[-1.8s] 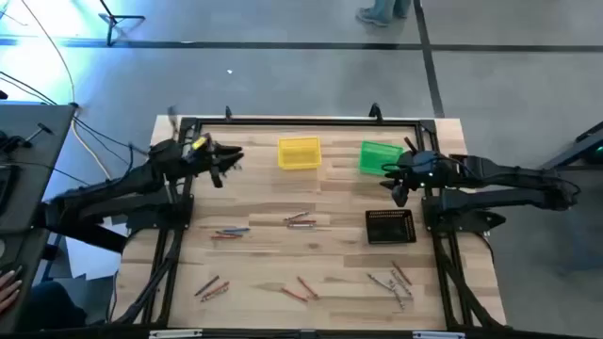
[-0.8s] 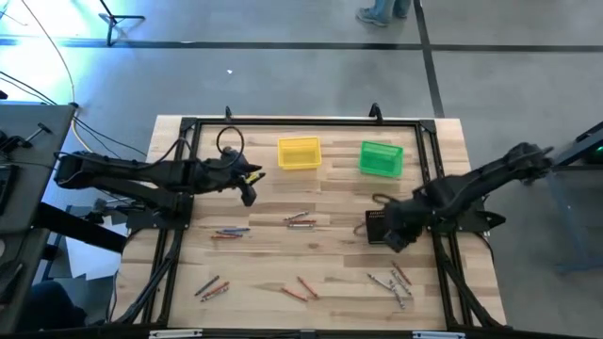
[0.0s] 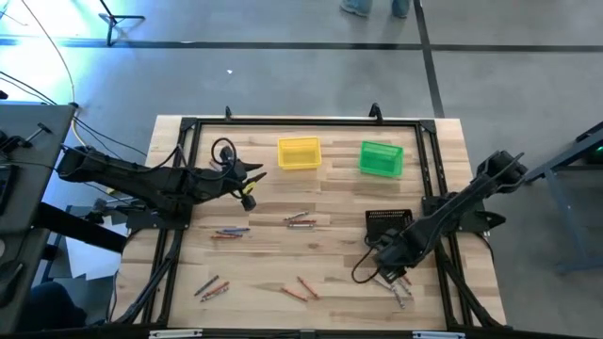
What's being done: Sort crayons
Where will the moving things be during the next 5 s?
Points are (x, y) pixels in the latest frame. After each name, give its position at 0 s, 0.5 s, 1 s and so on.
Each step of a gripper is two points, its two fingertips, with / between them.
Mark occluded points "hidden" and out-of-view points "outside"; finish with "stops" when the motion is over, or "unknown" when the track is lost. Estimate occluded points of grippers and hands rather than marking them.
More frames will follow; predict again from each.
red-orange crayon: (401, 273) (401, 273) (401, 273) (401, 273) (401, 273) hidden hidden hidden hidden (389, 232) (389, 232)
robot's right gripper: (399, 271)/(407, 265) (398, 271)/(406, 264) (396, 268)/(403, 262) (395, 272)/(403, 266) (401, 271)/(401, 271) (404, 274)/(404, 274) (389, 223)/(389, 223) (392, 220)/(392, 220) (392, 229)/(398, 226) (402, 277)/(408, 274) (401, 284)/(406, 280)

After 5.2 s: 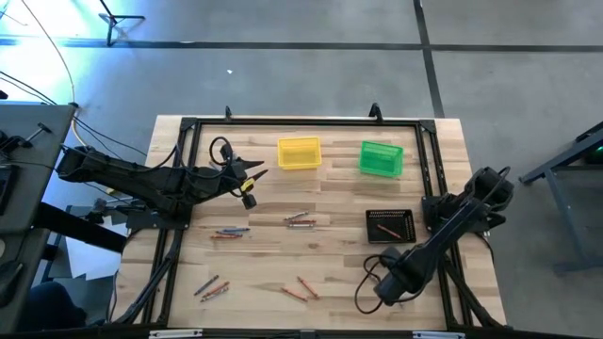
robot's right gripper: (401, 283)/(408, 278) (402, 282)/(409, 276) (401, 284)/(404, 282) (405, 288)/(405, 288) (390, 229)/(390, 229) (402, 167)/(402, 167) (392, 147)/(393, 147) (385, 151)/(385, 151) (378, 154)/(384, 152) (380, 219)/(385, 216) (381, 272)/(386, 268)

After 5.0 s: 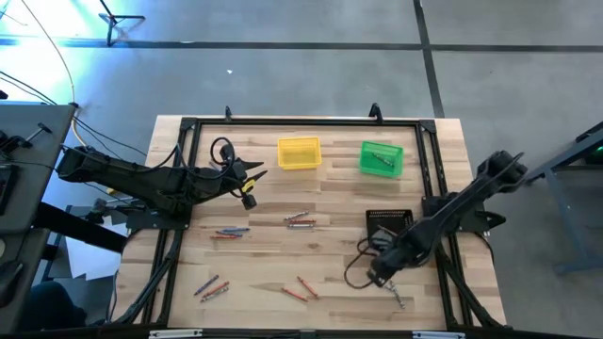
gray crayon: (380, 282) hidden hidden hidden hidden hidden hidden (378, 153) hidden hidden (378, 157)
robot's left gripper: (264, 164)/(267, 170) (264, 164)/(267, 170) (263, 168)/(266, 174) (264, 170)/(266, 176) (264, 170)/(266, 176) (264, 175)/(266, 181) (264, 177)/(266, 183) (269, 182)/(271, 188) stops
robot's right gripper: (381, 272)/(386, 268) (378, 282)/(381, 277) (375, 282)/(379, 277) (378, 279)/(379, 278) (362, 265)/(362, 265) (362, 195)/(362, 195) (377, 157)/(377, 157) (388, 142)/(389, 142) (393, 160)/(393, 160) (385, 214)/(385, 214) (394, 273)/(394, 273)

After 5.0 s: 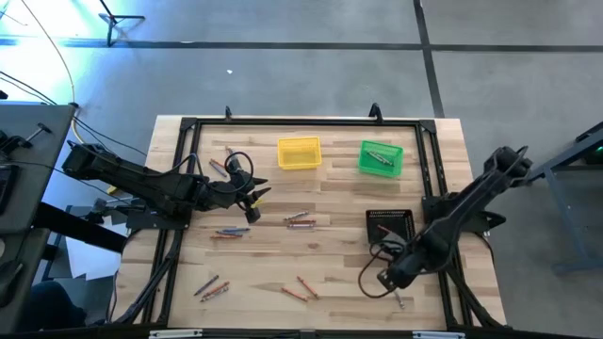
robot's right gripper: (394, 273)/(394, 273) (393, 288)/(394, 288) (395, 289)/(400, 286) (394, 295)/(400, 291) (394, 294)/(399, 290) (397, 291)/(397, 290) (394, 292)/(394, 292) (371, 263)/(371, 263) (387, 181)/(387, 181) (382, 145)/(383, 145) (380, 147)/(380, 146)

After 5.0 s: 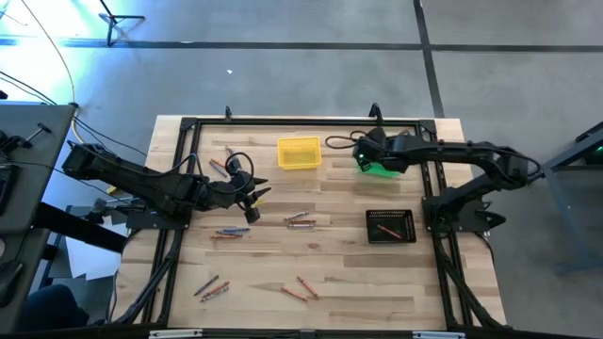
robot's left gripper: (268, 181)/(271, 188) (268, 181)/(271, 188) (268, 182)/(270, 188) (282, 202)/(284, 208) (294, 208)/(295, 214) (292, 214)/(294, 219) (291, 213)/(293, 219) (287, 213)/(289, 219) (286, 212)/(288, 217) (293, 215)/(293, 216) (302, 212)/(302, 212)
robot's right gripper: (380, 147)/(380, 146) (377, 156)/(377, 156) (380, 161)/(385, 157) (342, 191)/(346, 185) (344, 219)/(348, 212) (346, 223)/(350, 217) (346, 223)/(350, 217) (346, 225)/(350, 218) (346, 225)/(350, 218) (346, 225)/(350, 218) (348, 219)/(352, 213)

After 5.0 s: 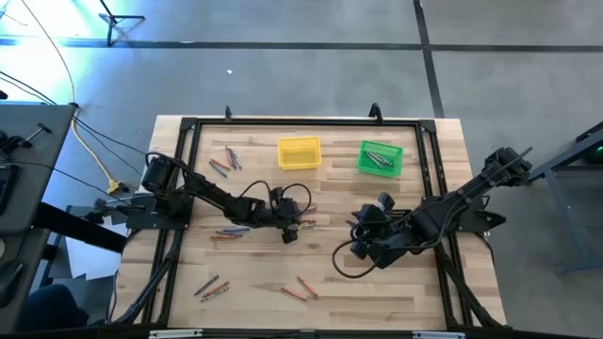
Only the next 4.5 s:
gray crayon: (305, 211) (312, 193) (309, 187) (309, 192) (312, 196) (314, 195) (316, 187) hidden hidden hidden
robot's left gripper: (302, 212)/(302, 212) (307, 196)/(307, 196) (301, 189)/(301, 189) (303, 198)/(303, 198) (306, 202)/(306, 203) (308, 200)/(308, 200) (308, 199)/(308, 199) (306, 198)/(309, 204) (306, 199)/(309, 204) (303, 204)/(305, 210)
robot's right gripper: (348, 219)/(352, 213) (347, 207)/(351, 203) (317, 208)/(319, 201) (313, 200)/(314, 193) (314, 197)/(315, 190) (314, 191)/(315, 184) (314, 188)/(314, 187) (347, 150)/(347, 150) (382, 147)/(382, 147) (373, 151)/(380, 148)

